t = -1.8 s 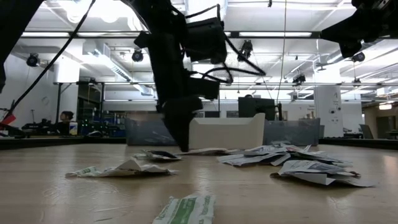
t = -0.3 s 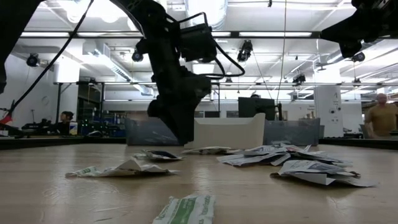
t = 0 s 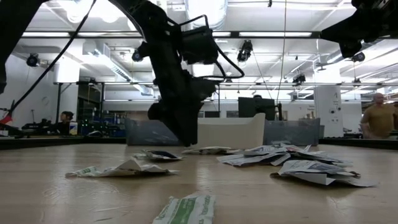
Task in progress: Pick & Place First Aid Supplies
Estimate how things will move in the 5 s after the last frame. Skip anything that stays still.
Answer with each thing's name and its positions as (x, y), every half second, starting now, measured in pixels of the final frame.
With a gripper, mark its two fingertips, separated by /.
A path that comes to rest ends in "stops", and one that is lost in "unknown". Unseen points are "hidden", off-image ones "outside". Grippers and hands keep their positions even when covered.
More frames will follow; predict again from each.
white gauze packet: (206, 150) (203, 151) (198, 151) (188, 150) (183, 148) (181, 145) (178, 141) (185, 134) (189, 86) (181, 67) (169, 90)
small wipe packet: (215, 152) (215, 152) (210, 152) (200, 152) (194, 151) (192, 152) (189, 152) stops
small flat white packet: (233, 151) (231, 151) (226, 151) (215, 151) (210, 151) (208, 152) stops
robot's left gripper: (190, 144)/(196, 142) (180, 166)/(185, 167) (170, 180)/(170, 180) (175, 166)/(175, 166) (165, 144)/(165, 144) (168, 144)/(168, 144) (172, 131)/(172, 131) (179, 128)/(179, 128) (187, 81)/(187, 81) (175, 57)/(175, 57) (161, 77)/(161, 77)

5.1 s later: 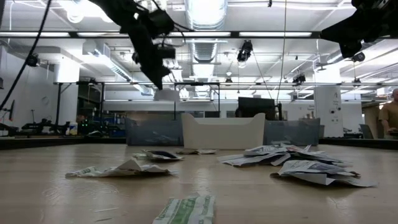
white gauze packet: (167, 96) (162, 107) (163, 124) (165, 134) stops
red-striped bandage packet: (244, 160) (244, 160) (244, 160) (244, 160) (244, 160) (244, 160) (244, 160) (244, 160) (244, 160) (244, 159) (233, 158)
blue-printed white packet: (264, 151) (264, 151) (264, 151) (264, 151) (264, 151) (264, 151) (264, 151) (264, 151) (264, 151) (264, 152) (250, 152)
robot's left gripper: (161, 84)/(161, 84) (160, 93)/(160, 93) (163, 114)/(163, 114) (162, 123)/(162, 123) (162, 99)/(163, 104) (184, 64)/(190, 58) (199, 35)/(204, 20) (210, 61)/(223, 43) (226, 104)/(234, 97) (233, 137)/(239, 138) (218, 160)/(224, 164)

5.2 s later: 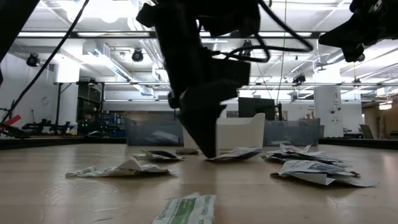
red-striped bandage packet: (226, 157) (205, 156) (205, 156) (205, 157) (205, 157) (203, 155) (210, 147) (214, 58) (199, 34) (182, 70) (175, 100)
blue-printed white packet: (241, 152) (220, 153) (220, 153) (220, 153) (220, 153) (221, 153) (230, 153) stops
robot's left gripper: (207, 161)/(210, 164) (208, 123)/(210, 124) (205, 140)/(206, 140) (212, 141)/(219, 141) (203, 164)/(212, 166) (202, 172)/(203, 172) (216, 142)/(216, 142) (224, 24)/(224, 24) (199, 23)/(199, 23) (177, 64)/(178, 64) (178, 95)/(178, 95)

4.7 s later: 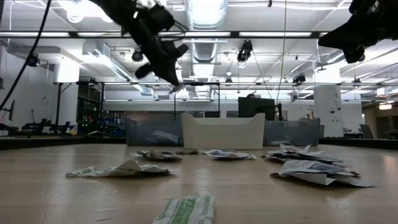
red-striped bandage packet: (177, 88) (174, 108) (170, 111) (166, 113) (163, 121) (162, 136) stops
robot's left gripper: (177, 81)/(177, 81) (175, 100)/(175, 100) (166, 107)/(166, 107) (164, 108)/(164, 108) (165, 107)/(165, 107) (160, 110)/(163, 107) (193, 63)/(194, 57) (195, 70)/(197, 66) (189, 84)/(191, 83) (184, 136)/(184, 137) (187, 144)/(188, 144)

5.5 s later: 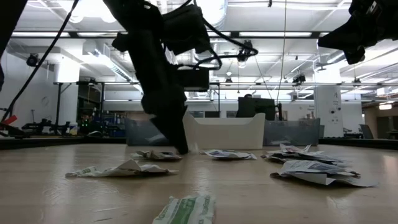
small wipe packet: (190, 149) (195, 146) (200, 144) (198, 150) (194, 152) (193, 152) (193, 151) (190, 142) (200, 52) (207, 51) hidden
small flat white packet: (205, 152) (205, 152) (205, 152) (204, 152) (203, 152) (203, 152) (202, 152) (192, 152) (188, 152) stops
robot's left gripper: (188, 147)/(189, 149) (177, 182)/(177, 185) (193, 163)/(193, 163) (197, 153)/(197, 153) (199, 144)/(199, 144) (198, 143)/(200, 143) (195, 163)/(197, 166) (192, 155)/(192, 155) (203, 34)/(203, 34) (207, 41)/(207, 41) (215, 91)/(215, 91)

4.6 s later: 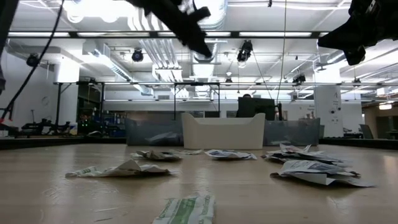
robot's left gripper: (210, 51)/(210, 51) (217, 97)/(217, 97) (221, 120)/(221, 120) (218, 114)/(220, 114) (201, 68)/(204, 65) (185, 32)/(189, 27) (152, 46)/(154, 40) (115, 58)/(115, 52) (97, 60)/(95, 54) (90, 67)/(88, 61) (90, 67)/(87, 62)
robot's right gripper: (318, 43)/(317, 45) (318, 43)/(317, 45) (318, 44)/(317, 46) (317, 45)/(317, 47) (322, 29)/(321, 31) (318, 17)/(316, 20) (293, 20)/(291, 23) (257, 24)/(256, 27) (235, 53)/(234, 56) (219, 101)/(219, 103) (226, 113)/(228, 120)

